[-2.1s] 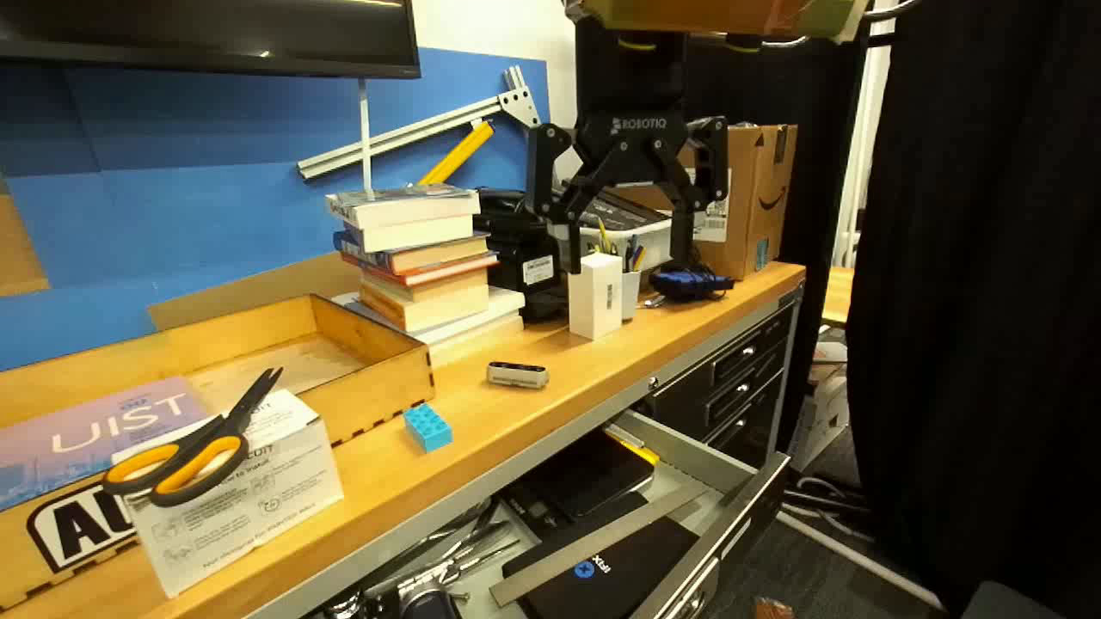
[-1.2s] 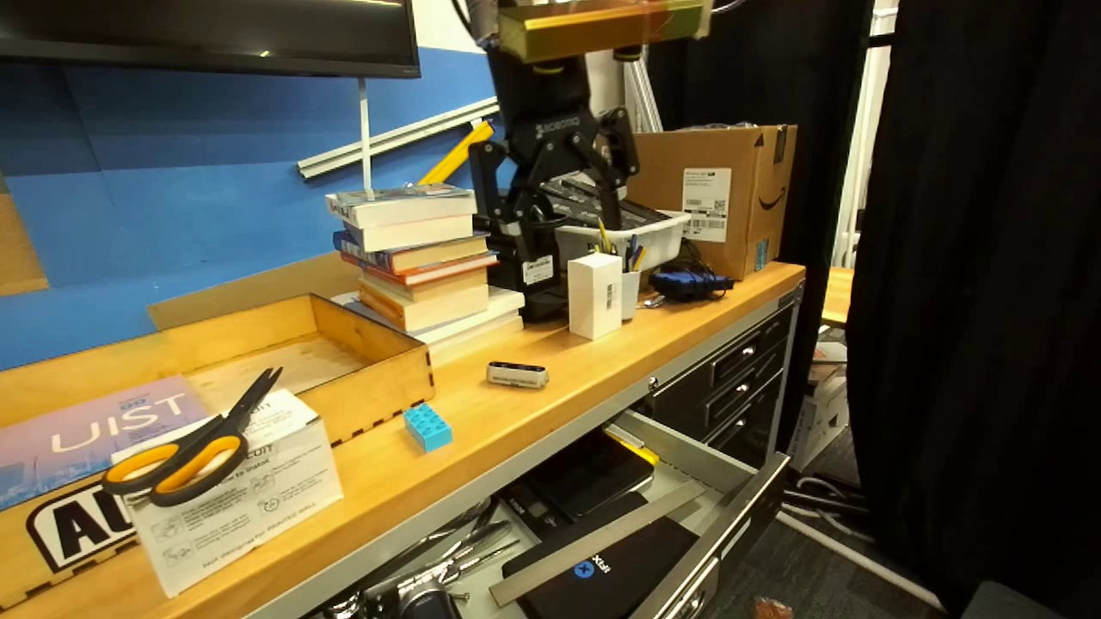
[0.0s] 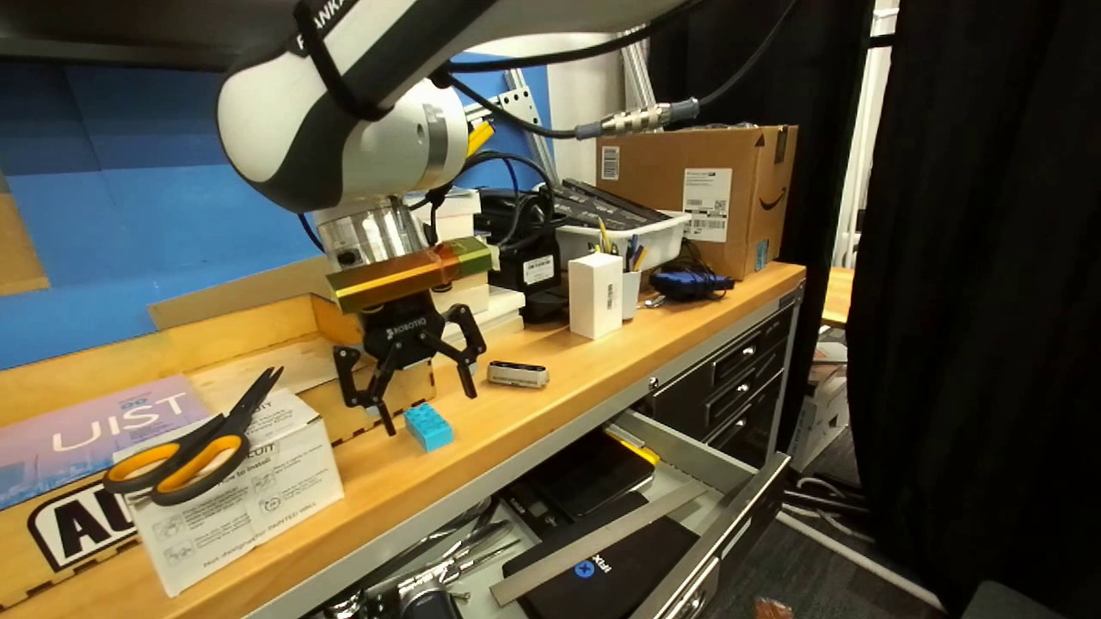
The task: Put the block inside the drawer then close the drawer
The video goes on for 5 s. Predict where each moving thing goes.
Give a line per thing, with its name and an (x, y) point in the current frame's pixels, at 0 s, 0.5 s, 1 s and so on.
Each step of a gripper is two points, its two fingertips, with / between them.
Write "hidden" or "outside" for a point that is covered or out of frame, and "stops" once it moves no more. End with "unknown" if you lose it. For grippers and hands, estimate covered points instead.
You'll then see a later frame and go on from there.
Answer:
blue toy block: (428, 426) (430, 425) (461, 430) (521, 459) (555, 489) (562, 506) (570, 523) stops
gripper: (471, 397)/(399, 431) (462, 419)/(413, 440) (469, 418)/(440, 430) (548, 448)/(519, 462) (577, 474)/(534, 501) (631, 427)/(560, 464) (721, 530)/(641, 568) (762, 565)/(691, 608) (723, 500)/(664, 541) (717, 494)/(675, 538) (803, 549)/(756, 606)

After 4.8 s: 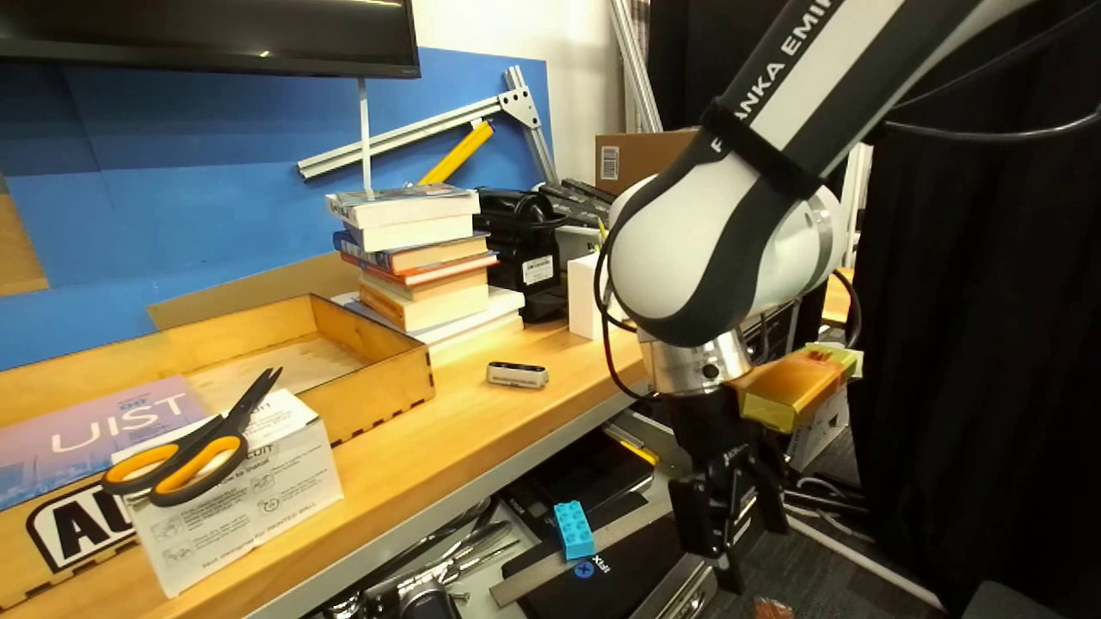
blue toy block: (573, 530) (573, 530) (546, 507) (522, 491) (518, 488) (518, 488) (518, 488) (518, 488) (518, 488) (511, 484) hidden
black metal drawer with grey interior: (568, 543) (568, 543) (544, 530) (522, 518) (518, 516) (518, 516) (518, 516) (518, 516) (518, 516) (510, 510) (487, 494)
gripper: (776, 532)/(736, 586) (798, 557)/(737, 604) (758, 522)/(689, 553) (706, 470)/(643, 495) (690, 461)/(632, 486) (676, 432)/(627, 453) (686, 402)/(632, 433) (708, 462)/(646, 504) (707, 481)/(653, 527) (654, 509)/(603, 551) (596, 497)/(539, 522)

